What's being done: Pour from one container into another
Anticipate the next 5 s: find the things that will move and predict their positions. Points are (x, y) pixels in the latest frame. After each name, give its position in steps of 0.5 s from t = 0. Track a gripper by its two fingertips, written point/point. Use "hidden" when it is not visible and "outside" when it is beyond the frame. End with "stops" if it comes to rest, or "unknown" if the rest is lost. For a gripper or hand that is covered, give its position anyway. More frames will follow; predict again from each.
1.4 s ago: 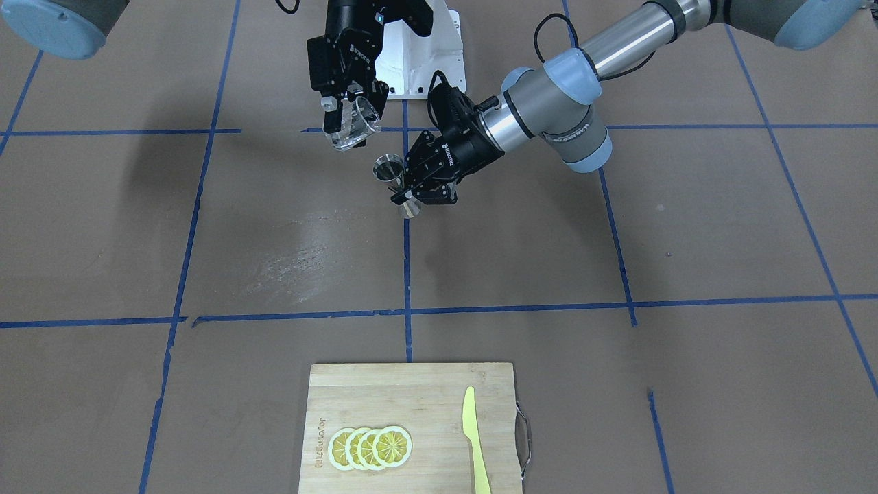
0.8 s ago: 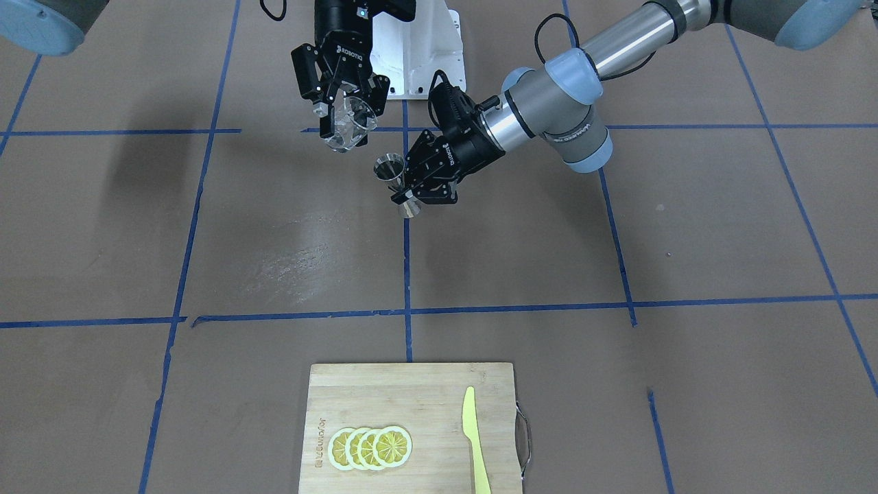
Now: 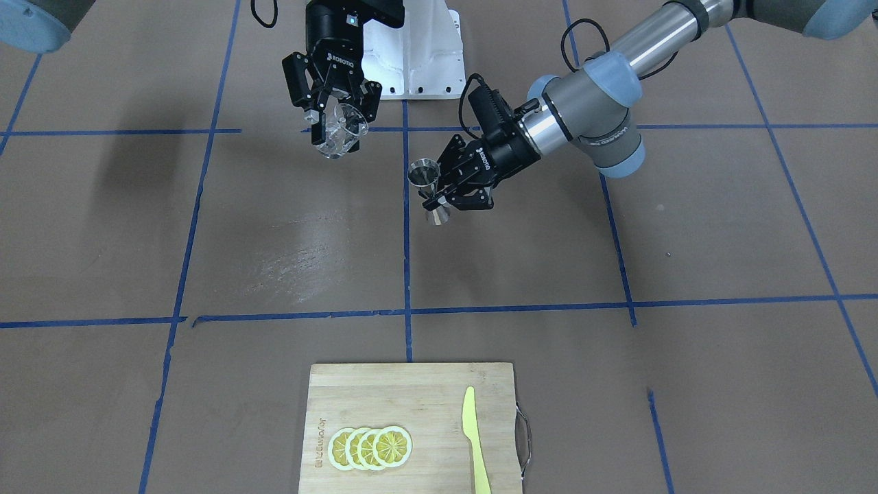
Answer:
clear glass measuring cup: (339, 130) (333, 135) (327, 140) stops
steel double-cone jigger: (429, 191) (495, 176) (561, 161) (615, 152) (658, 150) (674, 153) (684, 157) (694, 161) (688, 167) (675, 173) (662, 176)
robot's left gripper: (424, 207)/(421, 197) (485, 192)/(481, 183) (554, 178)/(548, 169) (613, 171)/(605, 162) (652, 169)/(643, 161) (643, 169)/(634, 162) (674, 175)/(664, 171) (697, 179)/(686, 176) (675, 184)/(664, 181) (671, 191)/(660, 188) (658, 194)/(647, 190)
robot's right gripper: (352, 152)/(320, 145) (346, 157)/(313, 149) (336, 166)/(303, 157) stops

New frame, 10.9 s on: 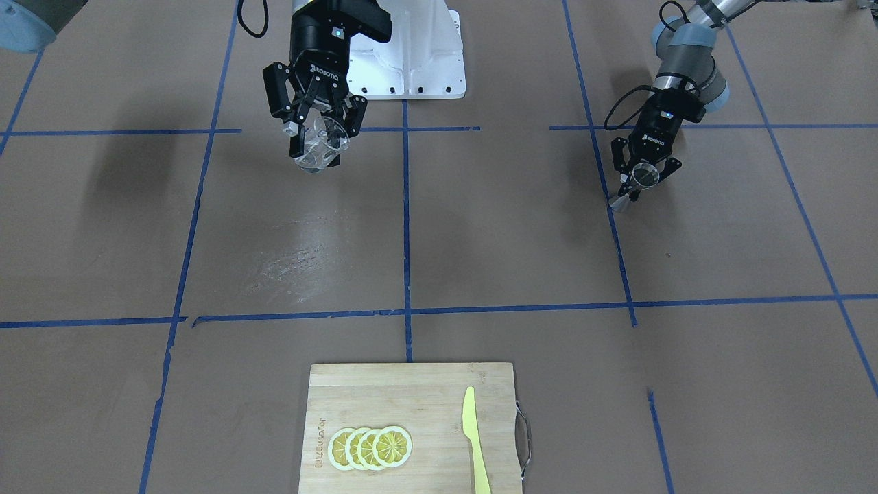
robot's left gripper: (631, 201)/(621, 197) (631, 201)/(621, 197) (633, 202)/(619, 196) (635, 202)/(617, 195) (652, 200)/(609, 183) (664, 197)/(619, 182) (669, 191)/(623, 176) (667, 180)/(618, 159) (751, 210)/(694, 185) outside/(817, 216) outside

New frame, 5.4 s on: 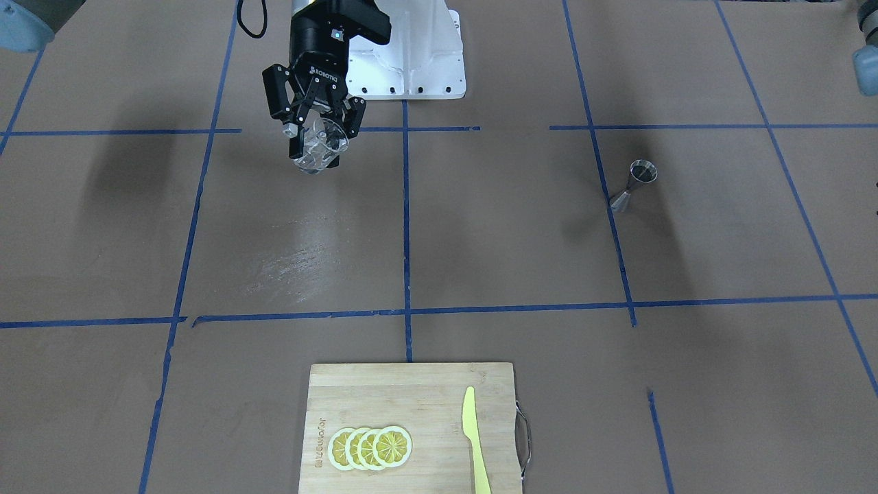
clear glass measuring cup: (320, 144) (318, 145) (316, 147) (303, 151) (278, 159) (246, 170) (215, 186) (193, 203) (187, 211) stops
robot's right gripper: (330, 169)/(296, 161) (329, 169)/(296, 161) (327, 170)/(294, 162) (312, 176)/(277, 169) (295, 182)/(259, 176) (261, 195)/(223, 191) (229, 205)/(194, 204) (208, 227)/(177, 228) (200, 235)/(171, 235) stops

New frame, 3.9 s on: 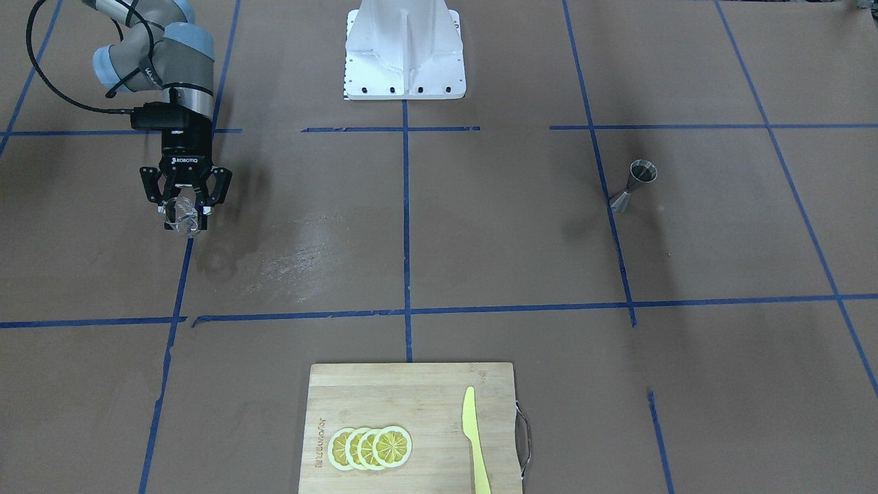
robot's right gripper: (201, 235)/(172, 235) (201, 233)/(173, 233) (202, 230)/(175, 230) (195, 234)/(168, 233) (191, 237)/(164, 236) (202, 232)/(154, 230) (200, 230)/(150, 227) (193, 223)/(142, 221) (195, 220)/(140, 218) (152, 256)/(91, 253) (70, 275)/(1, 279)

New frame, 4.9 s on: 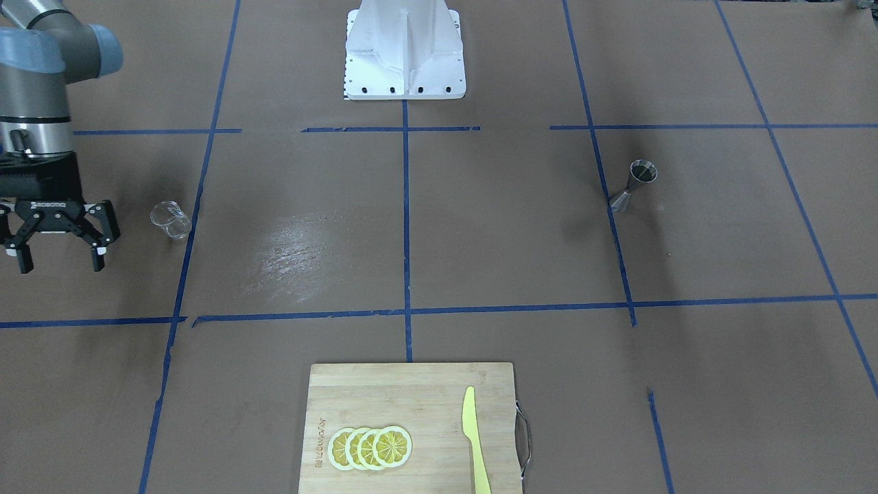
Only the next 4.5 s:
robot's right gripper: (96, 276)/(29, 277) outside outside outside outside outside outside outside stops

